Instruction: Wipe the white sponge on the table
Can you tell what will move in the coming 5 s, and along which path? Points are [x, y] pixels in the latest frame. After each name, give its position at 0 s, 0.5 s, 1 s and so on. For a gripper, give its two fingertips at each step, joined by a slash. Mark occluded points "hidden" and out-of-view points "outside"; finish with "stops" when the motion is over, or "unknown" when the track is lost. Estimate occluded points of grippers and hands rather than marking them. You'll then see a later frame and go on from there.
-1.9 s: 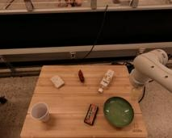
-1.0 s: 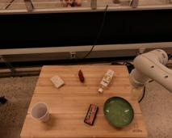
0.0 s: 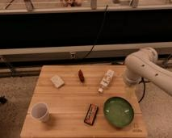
robot's right gripper: [124, 97]/[119, 78] [119, 95]/[113, 77] [109, 92]/[102, 75] [102, 91]/[94, 74] [95, 90]/[86, 74] [89, 89]/[80, 74] [84, 87]/[74, 73] [81, 86]/[70, 73] [77, 84]/[66, 72] [74, 85]/[62, 74] [71, 86]/[59, 75]

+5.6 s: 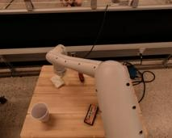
robot's right gripper: [66, 85]/[55, 76] [65, 86]/[53, 77] [64, 87]/[52, 78] [64, 87]/[53, 79] [64, 88]/[53, 79] [64, 88]/[52, 80] [62, 88]/[54, 83] [58, 87]/[57, 86] [58, 87]/[57, 87] [58, 88]/[58, 87] [60, 88]/[59, 87]

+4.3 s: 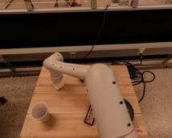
white sponge: [58, 84] [59, 84] [60, 84] [61, 84] [62, 83] [64, 83] [66, 83] stops
robot's right gripper: [58, 88]/[57, 87] [59, 88]/[58, 87] [60, 88]/[60, 87] [62, 88]/[61, 87] [63, 87]/[62, 87] [65, 87]/[64, 86] [67, 87]/[66, 86] stops

